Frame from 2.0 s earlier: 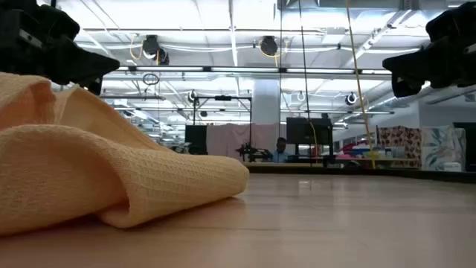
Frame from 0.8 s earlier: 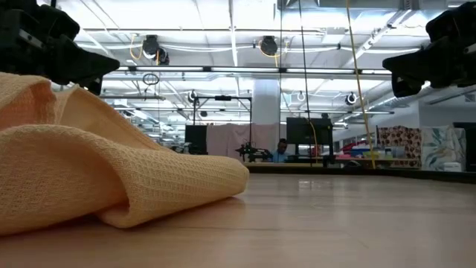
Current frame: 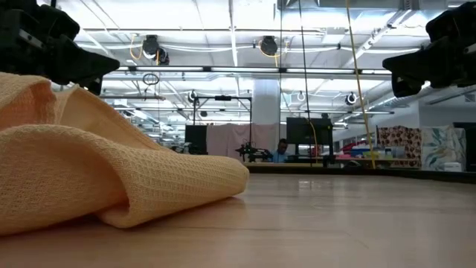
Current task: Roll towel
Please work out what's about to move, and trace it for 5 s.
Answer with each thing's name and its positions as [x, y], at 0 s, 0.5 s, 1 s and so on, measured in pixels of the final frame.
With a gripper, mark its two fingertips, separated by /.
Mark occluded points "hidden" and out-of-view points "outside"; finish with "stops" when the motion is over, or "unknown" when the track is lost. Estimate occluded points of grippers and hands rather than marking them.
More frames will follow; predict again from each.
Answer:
orange waffle-weave towel: [88, 160] [88, 160] [88, 160] [88, 160] [88, 160] [88, 160] [88, 160] [88, 160] [98, 154] [116, 145] [134, 135]
robot's left gripper: [117, 66]/[117, 66] [117, 66]/[117, 66] [117, 66]/[117, 66] [118, 64]/[118, 64] [122, 8]/[122, 8] outside [117, 76]/[114, 70] [90, 119]/[75, 111] [78, 162]/[61, 169] [118, 120]/[118, 121] [173, 40]/[173, 40]
robot's right gripper: [383, 64]/[383, 64] [383, 64]/[383, 64] [383, 64]/[383, 64] [383, 64]/[383, 64] [382, 63]/[382, 63] [383, 64]/[383, 64] [382, 64]/[382, 64] [380, 70]/[380, 70] [378, 76]/[378, 76] [371, 56]/[371, 56] [348, 50]/[348, 51]

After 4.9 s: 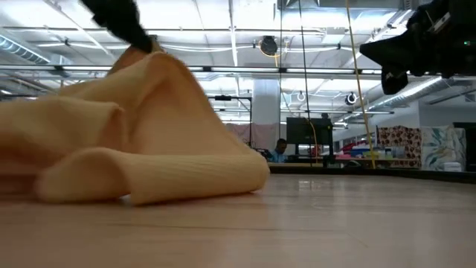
orange waffle-weave towel: [130, 138] [149, 125] [168, 113] [183, 103] [183, 103] [185, 103] [187, 105] [190, 106] [191, 106] [192, 106] [198, 115]
robot's left gripper: [161, 52]/[161, 52] outside outside outside outside outside outside outside outside outside outside
robot's right gripper: [356, 51]/[356, 51] [298, 50]/[295, 56] [268, 128]/[268, 131] [288, 40]/[282, 49] [188, 45]/[204, 41] [103, 93]/[128, 68] [113, 108]/[130, 89] [143, 101]/[143, 101] [177, 152]/[182, 141] [200, 153]/[204, 147] [254, 177]/[254, 177]

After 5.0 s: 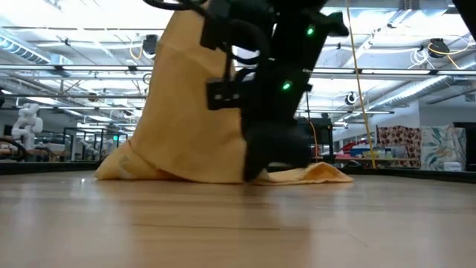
orange waffle-weave towel: [198, 115] [190, 132] [187, 137] [185, 139] [188, 140] [198, 134] [248, 129] [308, 130] [332, 131] [310, 122] [268, 98]
robot's left gripper: outside [193, 40]/[193, 39] [187, 56]/[187, 56] [182, 61]/[182, 61] [207, 63]/[207, 63] [207, 46]/[207, 46] [196, 60]/[196, 56] [206, 80]/[207, 74] [212, 122]/[212, 128] [206, 137]/[205, 137] outside
robot's right gripper: [254, 177]/[254, 177] [278, 156]/[278, 155] [272, 185]/[272, 176] [266, 132]/[269, 129] [198, 95]/[216, 102] [232, 116]/[232, 116] [316, 65]/[315, 65] [354, 62]/[354, 62] [375, 55]/[374, 55] [355, 48]/[355, 48] outside

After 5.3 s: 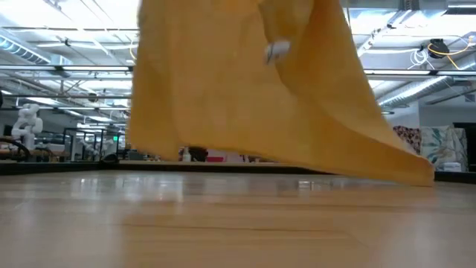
orange waffle-weave towel: [253, 78] [267, 96] [285, 127] [267, 165] [273, 170] [275, 172] [276, 170] [276, 169] [277, 168] [274, 168] [259, 168]
robot's left gripper: outside outside [140, 26]/[140, 26] [103, 89]/[103, 89] [104, 93]/[104, 93] [121, 91]/[121, 91] [144, 71]/[139, 81] [123, 69]/[121, 85] [158, 45]/[153, 41] [234, 101]/[234, 108] [203, 182]/[203, 188]
robot's right gripper: outside outside [429, 27]/[427, 29] outside outside outside outside [431, 109]/[428, 103] [432, 112]/[428, 113] [416, 173]/[421, 173] [399, 197]/[405, 195]

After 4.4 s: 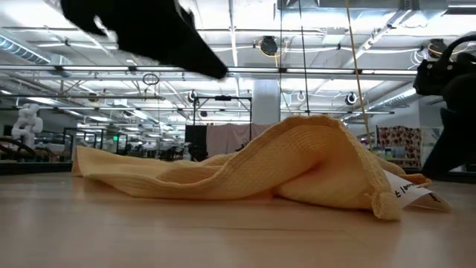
orange waffle-weave towel: [277, 168] [262, 168] [247, 167] [245, 160] [243, 152] [242, 146] [246, 144] [251, 148] [249, 164] [227, 132] [208, 147]
robot's left gripper: [227, 75]/[226, 77] [222, 178]/[222, 189] [166, 176]/[166, 181] [133, 113]/[133, 118] [73, 96]/[59, 101] outside [34, 177]/outside outside outside outside outside
robot's right gripper: [423, 174]/[427, 174] [401, 195]/[408, 193] [401, 195]/[402, 195] [470, 186]/[470, 186] [470, 80]/[469, 81] outside outside outside outside outside outside

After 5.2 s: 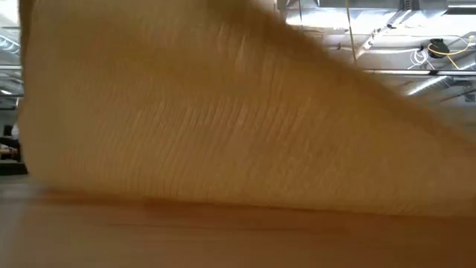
orange waffle-weave towel: [231, 112] [258, 94] [277, 82] [264, 97] [259, 118] [268, 96] [277, 95] [286, 93] [275, 119] [262, 156] [260, 180]
robot's left gripper: outside outside outside outside outside outside outside outside [197, 17]/[199, 14] [122, 56]/[157, 34] [153, 131]/[177, 122]
robot's right gripper: outside outside outside [389, 24]/[389, 24] [400, 39]/[400, 39] outside outside outside outside outside outside

